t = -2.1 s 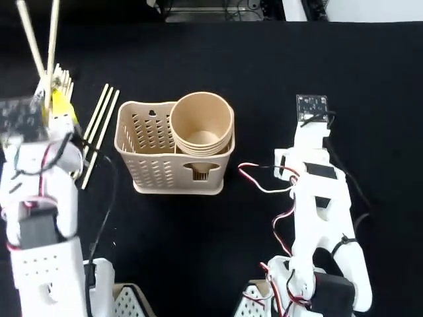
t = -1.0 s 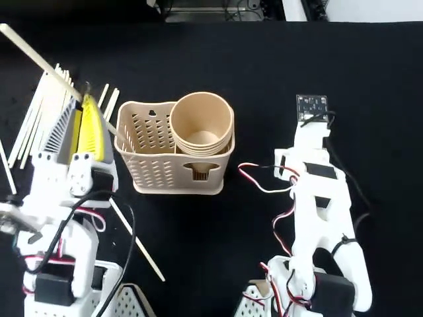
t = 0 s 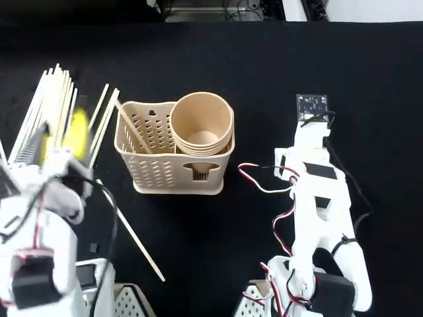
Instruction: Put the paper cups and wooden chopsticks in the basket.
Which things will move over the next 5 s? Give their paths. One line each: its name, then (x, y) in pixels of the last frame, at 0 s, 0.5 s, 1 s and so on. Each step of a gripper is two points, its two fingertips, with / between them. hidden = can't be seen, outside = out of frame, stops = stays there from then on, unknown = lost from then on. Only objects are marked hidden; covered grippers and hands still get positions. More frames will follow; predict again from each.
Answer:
wooden chopstick: (100, 139) (100, 139) (100, 139) (95, 139) (89, 139) stops
wooden chopstick: (96, 137) (96, 137) (96, 137) (89, 135) (77, 132) (70, 129) (65, 128) (55, 122) (45, 112) (39, 103) (53, 125)
wooden chopstick: (88, 131) (88, 131) (88, 131) (84, 131) (73, 130) (66, 128) (61, 125) (52, 118) (37, 100) (24, 70) (32, 73)
wooden chopstick: (52, 119) (52, 119) (52, 119) (52, 119) (52, 119) (52, 119) (48, 114) (40, 104) (31, 88) (19, 56) (28, 56)
left gripper: (48, 122)/(81, 108) (57, 128)/(88, 119) (74, 136)/(102, 132) (77, 134)/(102, 131) (68, 123)/(93, 118) (52, 119)/(83, 113) (46, 124)/(72, 119) (49, 120)/(57, 118) (33, 101)/(40, 99) (21, 71)/(28, 67) (33, 78)/(40, 74)

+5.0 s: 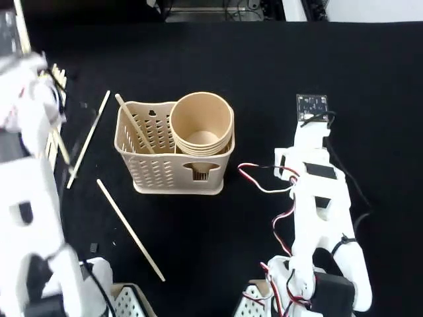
wooden chopstick: (53, 125) (85, 135) (104, 125) (116, 124) stops
wooden chopstick: (32, 73) (46, 104) (123, 199) (135, 192) stops
wooden chopstick: (28, 56) (22, 68) (30, 82) (47, 106) (83, 99) (117, 110) (143, 127) stops
wooden chopstick: (41, 118) (41, 118) (41, 118) (41, 118) (41, 118) (41, 118) (41, 118) (40, 117) (38, 117) (36, 115) (25, 103)
wooden chopstick: (46, 119) (46, 119) (46, 119) (46, 119) (46, 119) (46, 119) (46, 119) (45, 119) (41, 120) (37, 121) (26, 113)
wooden chopstick: (50, 118) (50, 118) (50, 118) (50, 118) (50, 118) (50, 118) (50, 118) (49, 117) (43, 116) (45, 116) (58, 113)
wooden chopstick: (36, 116) (36, 116) (36, 116) (36, 116) (36, 116) (36, 116) (36, 116) (36, 116) (36, 116) (34, 115) (25, 109)
wooden chopstick: (44, 120) (44, 120) (44, 120) (44, 120) (44, 120) (44, 120) (44, 120) (43, 120) (38, 120) (35, 121) (24, 124)
left gripper: (33, 78)/(40, 74) (32, 87)/(40, 83) (37, 98)/(48, 95) (56, 113)/(67, 110) (88, 108)/(102, 104) (91, 111)/(113, 106) (29, 123)/(55, 112) (20, 125)/(49, 118) (30, 124)/(46, 119) (35, 120)/(44, 117) (23, 107)/(32, 104)

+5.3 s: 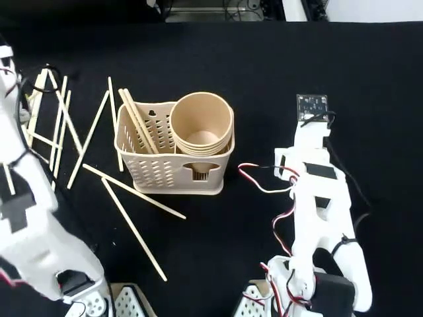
wooden chopstick: (18, 96) (11, 89) (69, 73) (97, 92) (125, 112) (141, 127) stops
wooden chopstick: (18, 109) (8, 102) (75, 76) (107, 95) (138, 114) (161, 122) (160, 122) (160, 122) (160, 122) (153, 116) (144, 118)
wooden chopstick: (65, 111) (88, 104) stops
left gripper: (17, 99)/(24, 96) (11, 94)/(17, 89) (71, 85)/(83, 81) (93, 90)/(109, 86) (115, 96)/(134, 91) (126, 102)/(149, 98) (72, 111)/(97, 102) (122, 89)/(145, 80) (135, 98)/(157, 89) (141, 99)/(151, 95) (134, 98)/(142, 94)

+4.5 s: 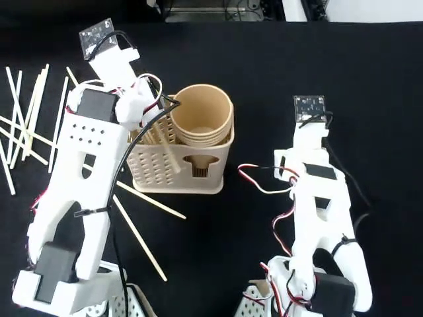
wooden chopstick: (134, 229) (134, 229) (134, 229) (134, 229) (134, 229) (134, 229) (119, 210) (102, 172) (81, 102) (96, 92) (130, 99)
wooden chopstick: (135, 192) (135, 192) (135, 192) (135, 192) (135, 192) (135, 192) (155, 211) (163, 219) stops
wooden chopstick: (153, 116) (144, 118) (134, 156) (122, 215) (112, 220) (112, 220) (115, 218) (110, 216) stops
left gripper: (141, 99)/(151, 95) (134, 98)/(142, 94) (128, 97)/(136, 93) (92, 104)/(105, 99) (56, 140)/(77, 128) (82, 186)/(106, 166) (85, 172)/(98, 163) (74, 130)/(83, 125) (61, 48)/(71, 41) (63, 32)/(77, 29) (102, 32)/(114, 32)

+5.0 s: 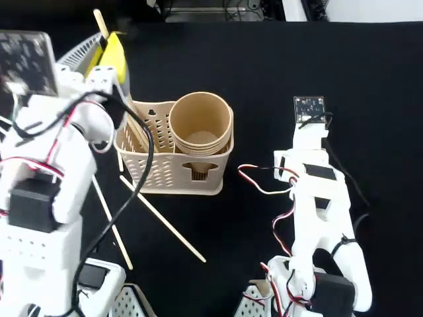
wooden chopstick: (130, 99) (135, 110) (140, 121) (142, 125) stops
wooden chopstick: (109, 215) (109, 215) (109, 215) (102, 198) (90, 169) (77, 139) (120, 118) (140, 114) (144, 121) (146, 124) (146, 124)
left gripper: (102, 32)/(114, 32) (89, 88)/(105, 81) (76, 143)/(97, 130) (69, 151)/(88, 138) (64, 129)/(78, 120) (59, 106)/(67, 102) (102, 76)/(112, 75) (84, 80)/(97, 77) (24, 107)/(42, 97) (0, 124)/(21, 113) (0, 135)/(23, 124)

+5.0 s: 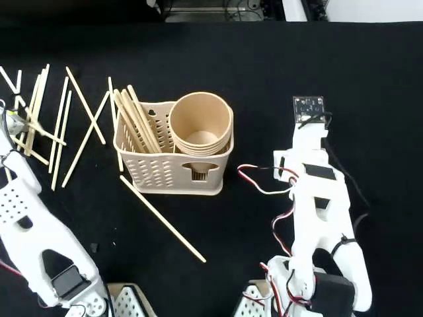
wooden chopstick: (22, 101) (34, 95) (53, 87) (60, 84) stops
left gripper: (0, 135)/(23, 124) (0, 132)/(17, 124) (0, 135)/(7, 129) (0, 141)/(9, 134) (0, 142)/(9, 135) (0, 142)/(9, 135) (0, 145)/(8, 138) (0, 149)/(6, 140) (0, 146)/(4, 138) (0, 140)/(1, 134) outside

